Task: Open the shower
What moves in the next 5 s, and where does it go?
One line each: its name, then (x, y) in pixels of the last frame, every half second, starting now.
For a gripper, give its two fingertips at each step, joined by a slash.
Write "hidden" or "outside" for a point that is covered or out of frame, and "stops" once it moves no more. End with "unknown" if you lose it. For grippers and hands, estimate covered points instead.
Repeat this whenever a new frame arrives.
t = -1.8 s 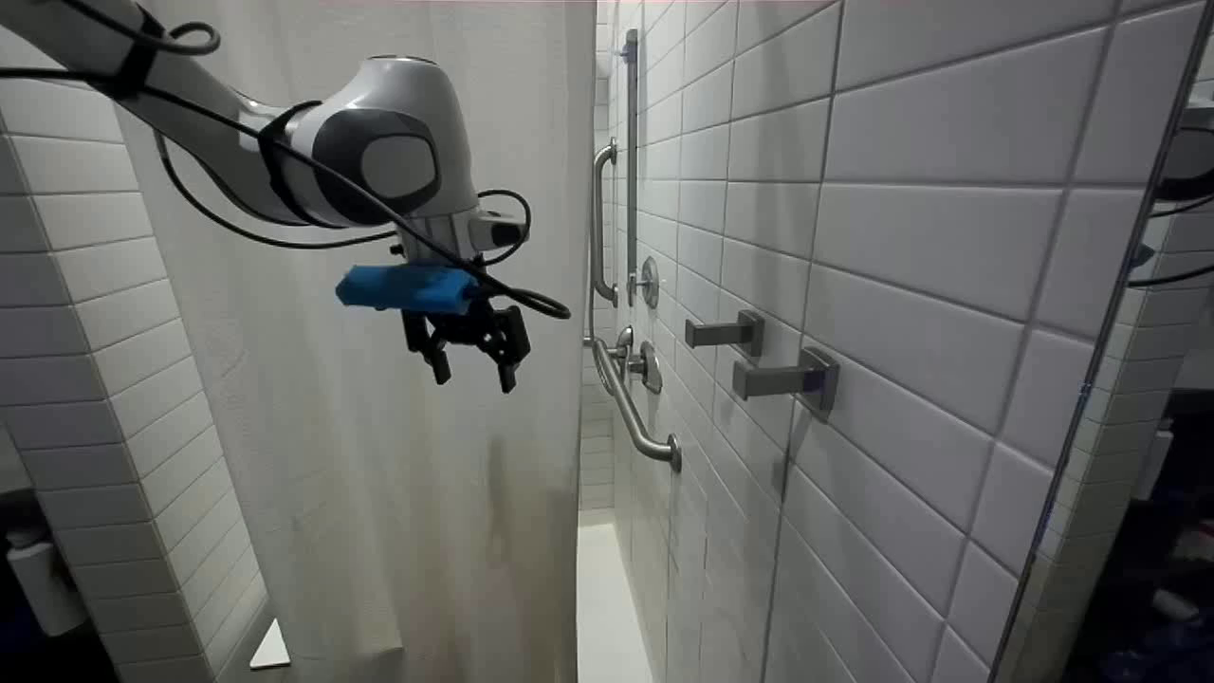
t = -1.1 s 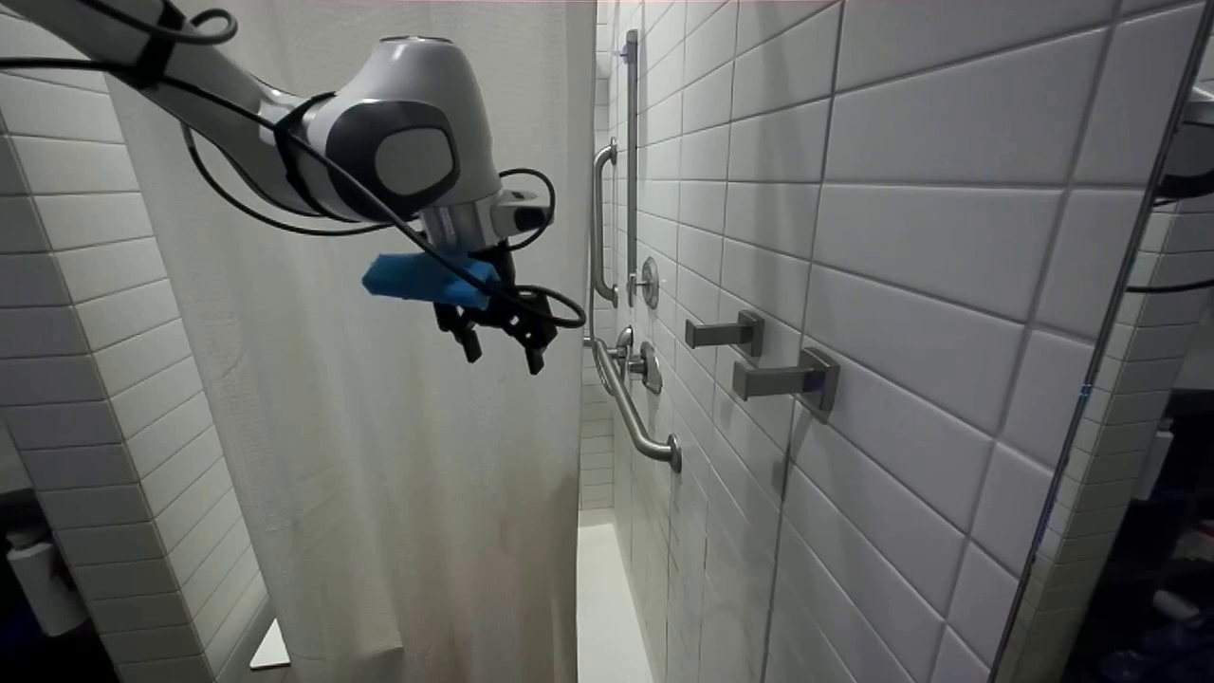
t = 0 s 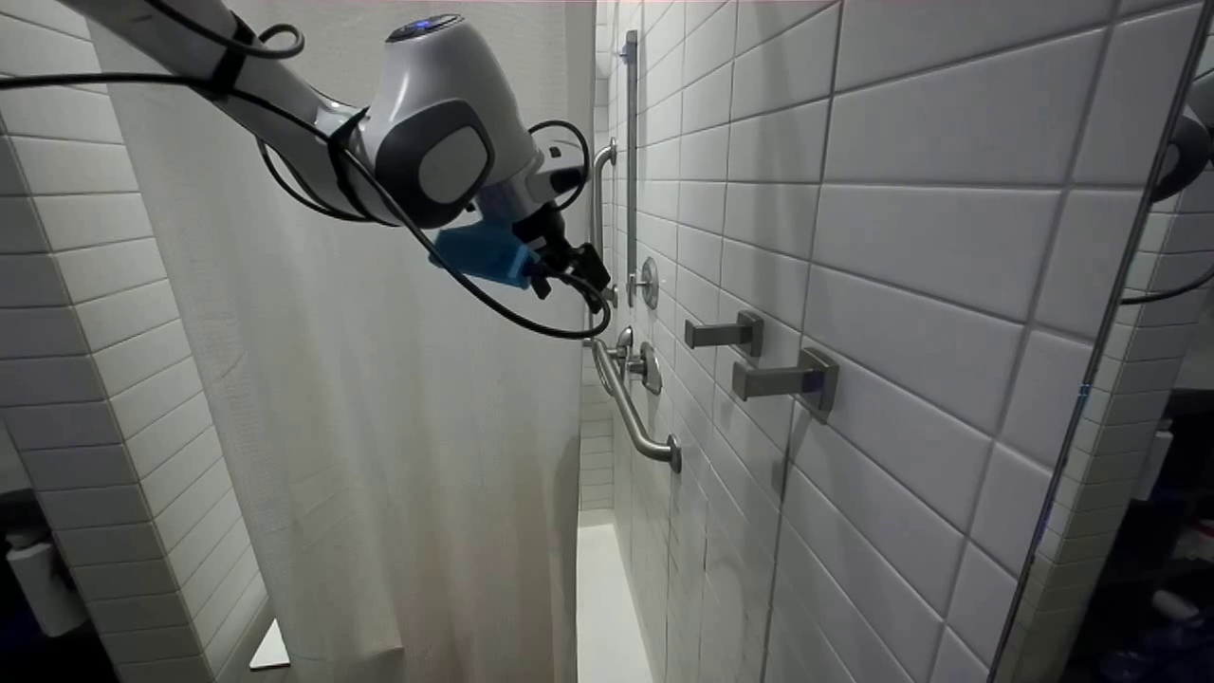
gripper: (597, 310)/(549, 298) (599, 310)/(549, 297) (600, 304)/(552, 291) (607, 261)/(562, 251) (611, 239)/(568, 233) (621, 229)/(580, 224) (609, 233)/(592, 230) (601, 227)/(600, 227) (615, 225)/(596, 224) (605, 223)/(563, 220) (582, 220)/(535, 217)

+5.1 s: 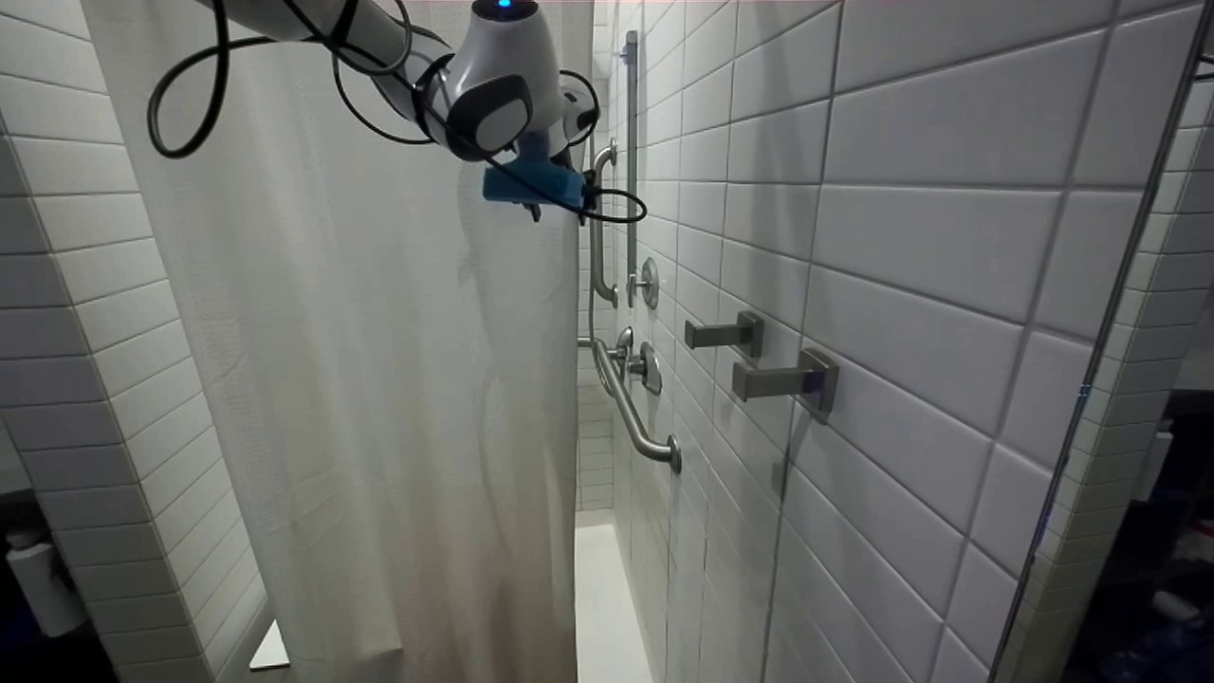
white shower curtain: (377, 319) (376, 319) (376, 320) (359, 322) (346, 325) (331, 329) (313, 333) (296, 337) (280, 338) (265, 340) (252, 341)
gripper: (582, 221)/(538, 219) (579, 227)/(564, 226) (577, 220)/(576, 220) (530, 227)/(529, 227) (477, 226)/(476, 226) (446, 214)/(445, 214) (391, 197)/(390, 198) (339, 213)/(338, 214) (321, 218)/(320, 219) (303, 219)/(303, 220) (287, 221)/(287, 222)

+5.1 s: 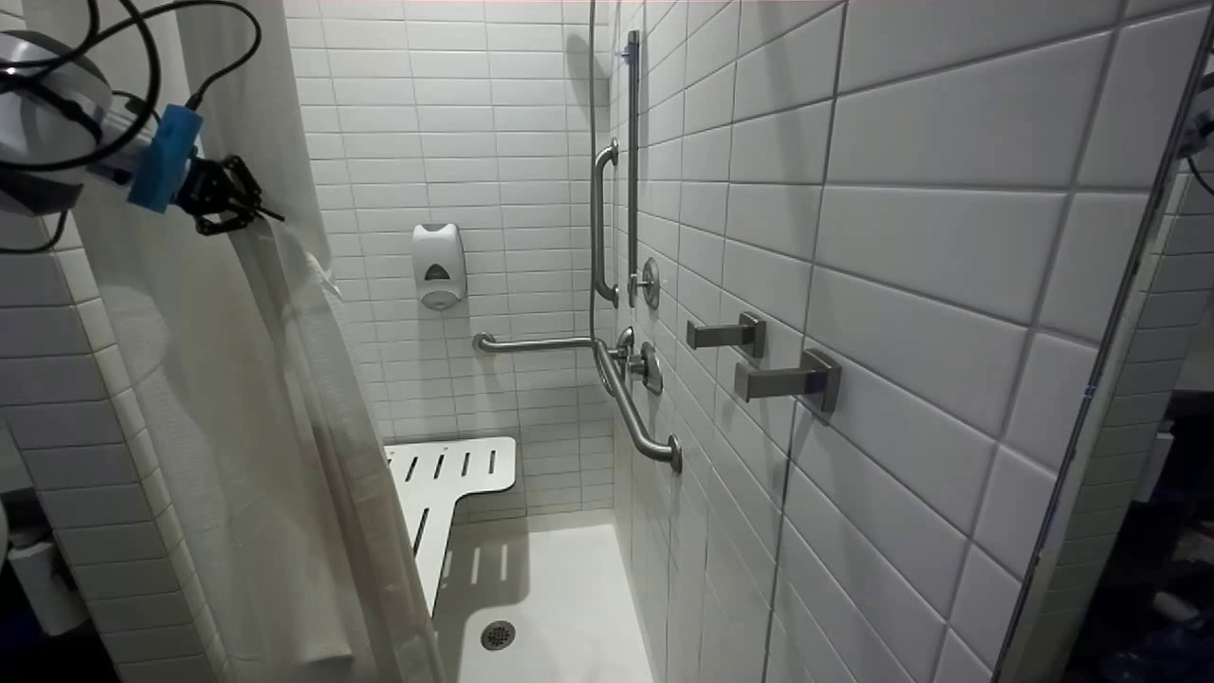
gripper: (284, 221)/(283, 222) (267, 223)/(267, 224) (263, 228)/(258, 248) (280, 172)/(268, 225) (319, 95)/(302, 160) (393, 71)/(361, 129) (472, 124)/(425, 152) (471, 150)/(418, 158) (472, 146)/(419, 149) (497, 149)/(446, 147) (464, 175)/(413, 162)

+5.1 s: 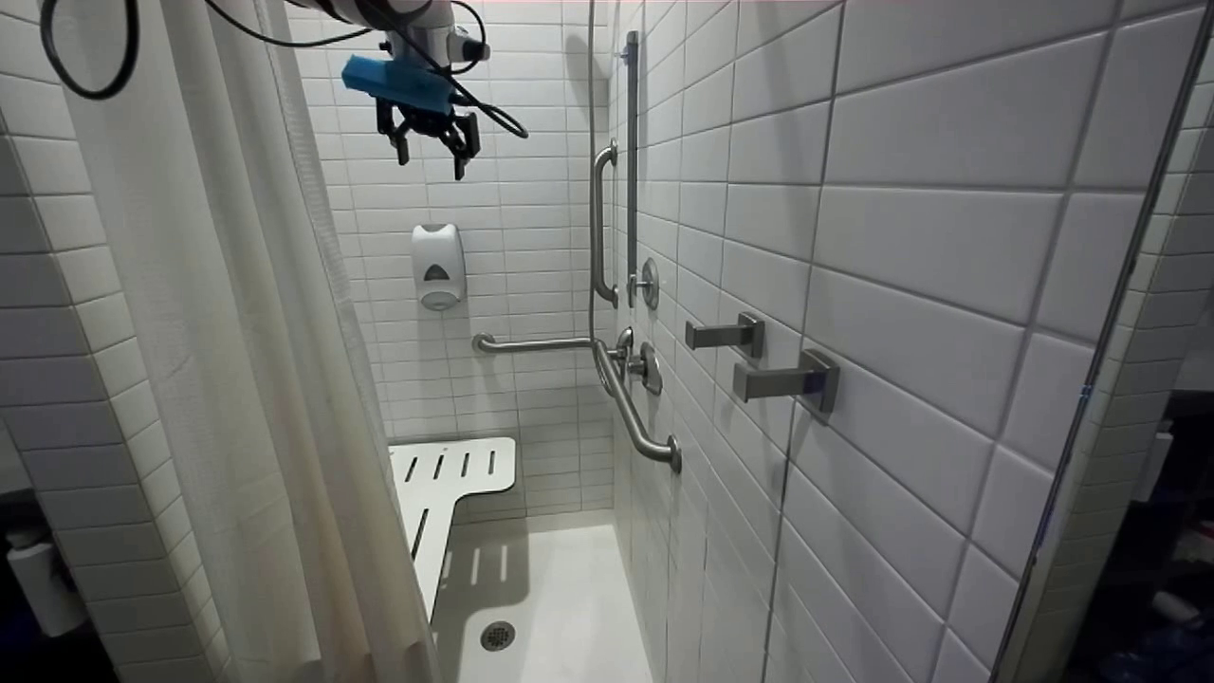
gripper: (459, 178)/(408, 165) (442, 199)/(392, 181) (413, 203)/(367, 173) (394, 196)/(349, 161) (376, 226)/(324, 207) (368, 233)/(314, 222) (396, 222)/(345, 212) (417, 200)/(376, 177) (396, 201)/(350, 175) (377, 212)/(325, 186) (353, 239)/(295, 221)

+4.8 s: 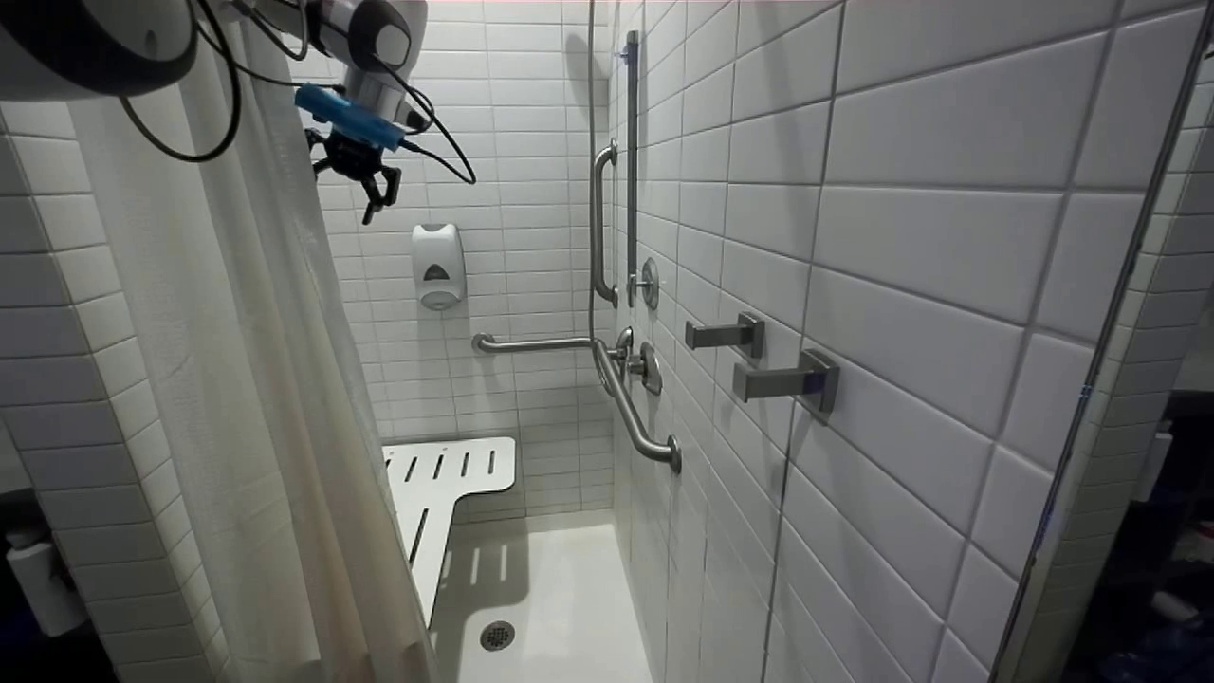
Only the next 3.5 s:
white shower curtain: (241, 341) (218, 349) (197, 346) (198, 341) (230, 341) (246, 341) stops
gripper: (364, 224)/(310, 200) (329, 256)/(267, 245) (310, 260)/(245, 255) (352, 237)/(294, 243) (406, 196)/(356, 211) (437, 149)/(388, 167) (428, 78)/(377, 100) (376, 29)/(323, 55)

